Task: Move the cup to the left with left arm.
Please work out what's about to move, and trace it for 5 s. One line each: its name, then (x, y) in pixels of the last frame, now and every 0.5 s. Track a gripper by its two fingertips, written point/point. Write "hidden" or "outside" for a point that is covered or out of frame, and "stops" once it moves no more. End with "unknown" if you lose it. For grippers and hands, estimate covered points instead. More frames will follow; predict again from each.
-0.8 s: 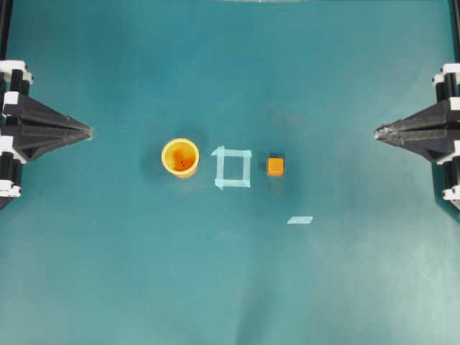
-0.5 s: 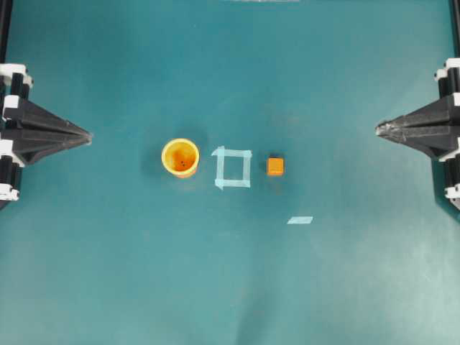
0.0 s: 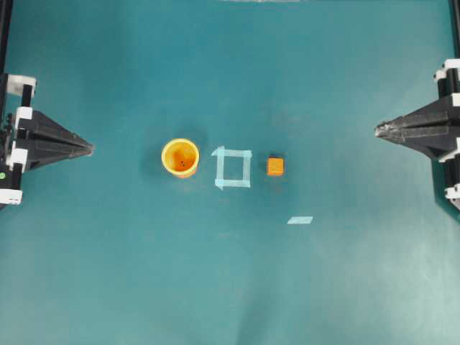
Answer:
orange cup: (180, 158) (180, 158) (180, 158) (181, 158) (181, 158) (183, 159) (183, 157) (152, 156) (119, 167) (87, 174) (68, 175)
robot's left gripper: (98, 147)/(97, 154) (112, 142)/(108, 179) (133, 122)/(135, 169) (174, 132)/(176, 178) (189, 138)/(189, 184) (196, 142)/(195, 180) (197, 139)/(196, 178) (166, 138)/(166, 177) (133, 146)/(129, 186) (104, 157)/(96, 198) (87, 157)/(78, 199)

